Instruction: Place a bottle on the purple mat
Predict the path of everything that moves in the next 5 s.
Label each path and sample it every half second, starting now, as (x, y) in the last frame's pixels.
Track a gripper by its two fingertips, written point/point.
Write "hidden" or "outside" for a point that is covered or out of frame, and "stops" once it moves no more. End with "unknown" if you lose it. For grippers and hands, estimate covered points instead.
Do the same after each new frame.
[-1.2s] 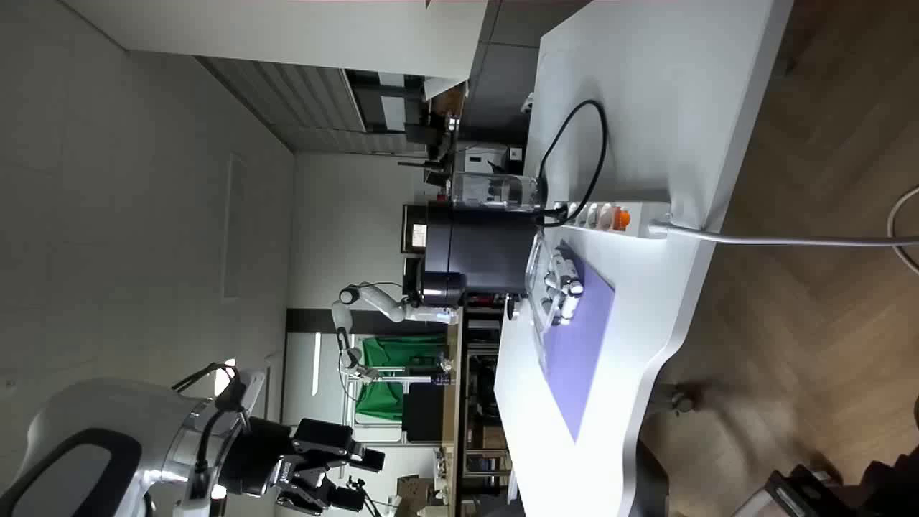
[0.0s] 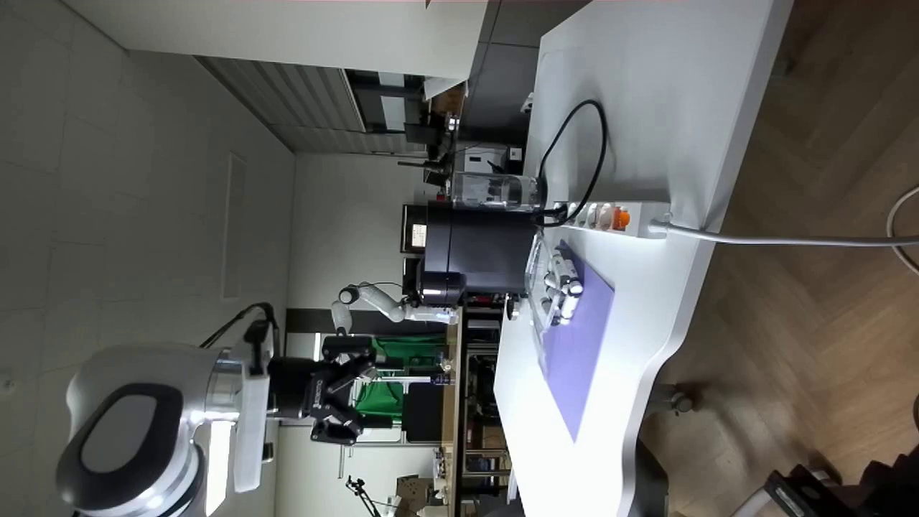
gripper: (402, 365)/(392, 419) (438, 283)/(436, 333) (448, 274)/(445, 321) (447, 270)/(445, 317) (450, 250)/(451, 293) (482, 251)/(481, 291) (522, 249)/(519, 288) (529, 247)/(525, 287) (545, 256)/(540, 296) (549, 252)/(547, 290) (553, 261)/(552, 280)

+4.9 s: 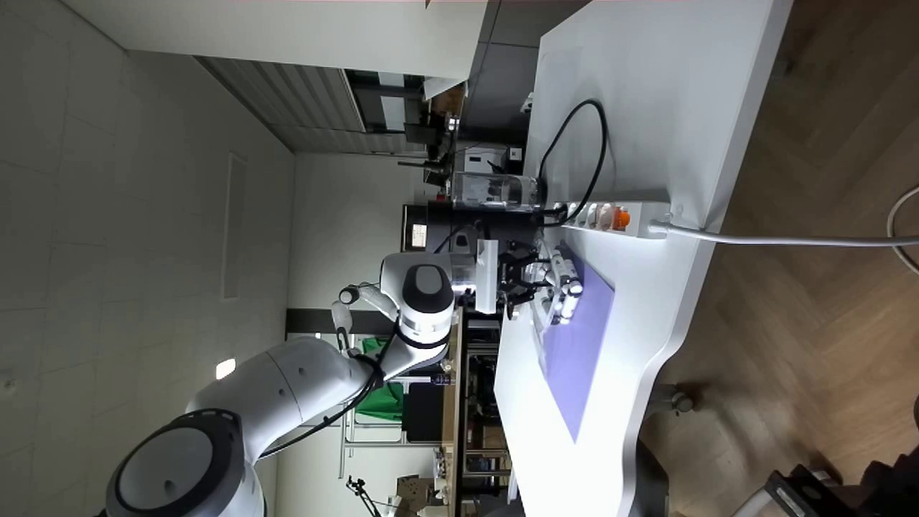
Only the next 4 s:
small white bottle: (557, 279) (556, 280) (543, 284) (520, 299) (516, 343) (536, 399) (556, 409) (564, 402) (564, 401)
gripper: (552, 260)/(551, 282) (553, 263)/(552, 275) (539, 267)/(538, 279) (509, 276)/(508, 288) (509, 327)/(507, 338) (531, 387)/(530, 399) (555, 396)/(553, 409) (560, 379)/(558, 395) (556, 364)/(552, 402)

